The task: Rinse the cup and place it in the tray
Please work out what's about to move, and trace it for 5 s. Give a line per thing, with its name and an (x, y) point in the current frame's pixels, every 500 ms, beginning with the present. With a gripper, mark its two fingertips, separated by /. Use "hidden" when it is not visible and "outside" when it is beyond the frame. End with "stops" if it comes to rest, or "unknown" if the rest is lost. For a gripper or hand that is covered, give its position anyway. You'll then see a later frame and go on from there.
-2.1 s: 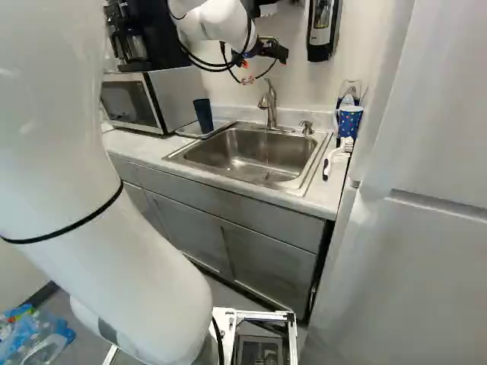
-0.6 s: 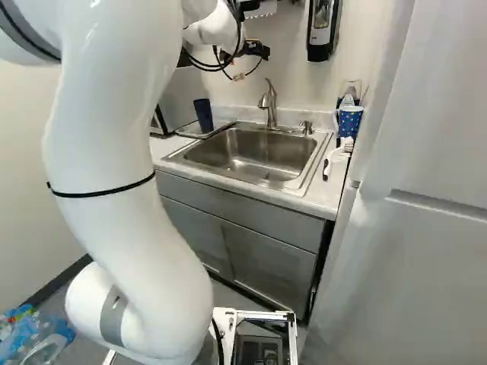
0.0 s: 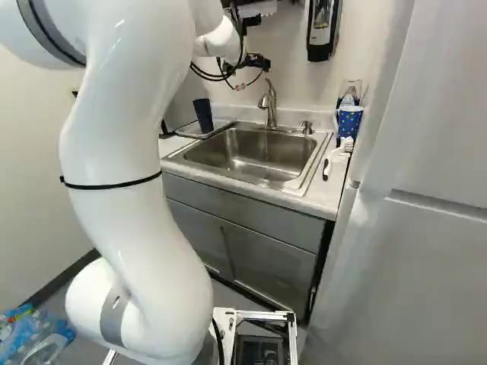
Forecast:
black gripper with orange fingertips: (233, 73)/(267, 71) (234, 76)/(267, 75) (234, 74)/(268, 73) (235, 73)/(270, 71) (237, 71)/(272, 69) (243, 74)/(279, 71) (243, 87)/(281, 86) (243, 100)/(283, 101) (243, 112)/(284, 114) (243, 117)/(284, 118) (242, 122)/(283, 123)

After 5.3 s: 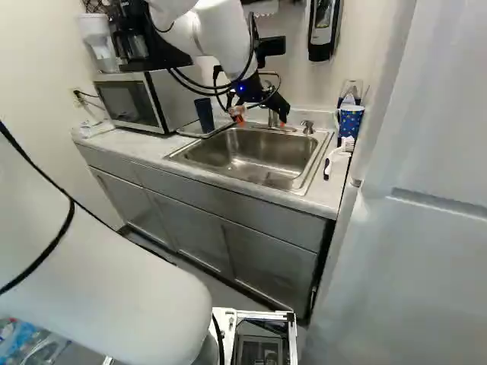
black gripper with orange fingertips: (241, 125)/(282, 126) (241, 125)/(282, 126) (241, 124)/(282, 126) (241, 123)/(282, 125) (241, 123)/(282, 125) (241, 123)/(282, 125) (240, 123)/(281, 125) (239, 127)/(280, 129) (238, 130)/(279, 132) (236, 135)/(276, 136) (232, 142)/(270, 145)

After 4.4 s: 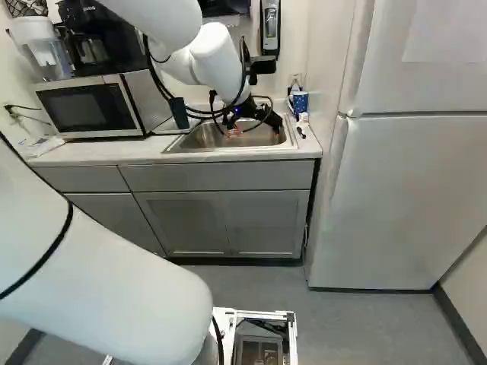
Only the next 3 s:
black gripper with orange fingertips: (237, 133)/(278, 135) (233, 140)/(271, 143) (228, 148)/(264, 151) (221, 157)/(256, 160) (214, 164)/(250, 168) (210, 169)/(246, 173) (208, 172)/(244, 176)

